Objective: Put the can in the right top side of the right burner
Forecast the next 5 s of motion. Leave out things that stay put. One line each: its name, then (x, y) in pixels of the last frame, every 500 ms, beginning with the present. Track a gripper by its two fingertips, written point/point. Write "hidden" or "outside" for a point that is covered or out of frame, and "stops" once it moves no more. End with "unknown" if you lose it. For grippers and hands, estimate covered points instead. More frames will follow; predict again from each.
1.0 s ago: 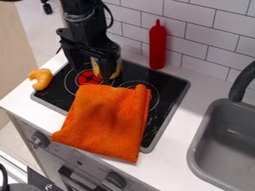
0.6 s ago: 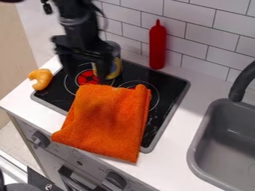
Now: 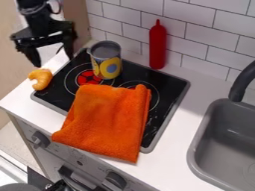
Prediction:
yellow and blue can: (106, 60) (106, 60) (106, 60) (113, 62) (116, 63) (126, 65) (144, 69) (162, 74) (173, 76) (177, 77) (180, 78)
black robot gripper: (38, 67)/(71, 59) (43, 62)/(69, 50) (57, 62)/(78, 47) (77, 66)/(96, 51) (83, 64)/(100, 50) (98, 65)/(113, 50) (119, 70)/(131, 54) (138, 76)/(148, 60) (144, 77)/(154, 61) (134, 72)/(144, 58) (123, 67)/(134, 54)

